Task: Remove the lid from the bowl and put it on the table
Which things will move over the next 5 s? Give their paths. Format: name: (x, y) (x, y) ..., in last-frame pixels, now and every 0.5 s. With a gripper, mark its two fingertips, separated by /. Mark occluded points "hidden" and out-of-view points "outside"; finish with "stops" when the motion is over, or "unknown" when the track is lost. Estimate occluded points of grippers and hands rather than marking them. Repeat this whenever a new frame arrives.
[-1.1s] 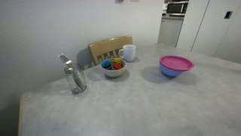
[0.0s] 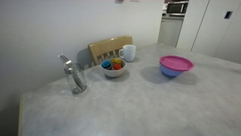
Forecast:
gripper: outside (232, 26)/(234, 29) (222, 31)/(227, 33) (200, 36)/(196, 38) (179, 50)/(173, 51) (172, 55)/(164, 58) (166, 62)/(157, 65) (172, 63)/(162, 66) (171, 65)/(163, 67) (167, 65)/(165, 66) (167, 65)/(166, 66)

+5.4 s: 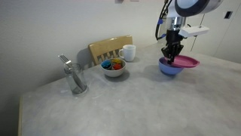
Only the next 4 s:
pink plastic lid: (182, 61) (186, 55) (191, 52) (198, 46) (194, 52) (191, 57) (189, 60) (187, 61) (187, 62)
gripper: (171, 63)/(170, 64) (175, 57)/(174, 58) (182, 54)/(180, 54) (193, 47)/(192, 48) (196, 49)/(196, 50) (190, 56)/(189, 56) (187, 60)/(186, 61) (186, 59)/(185, 60) (186, 52)/(184, 55)

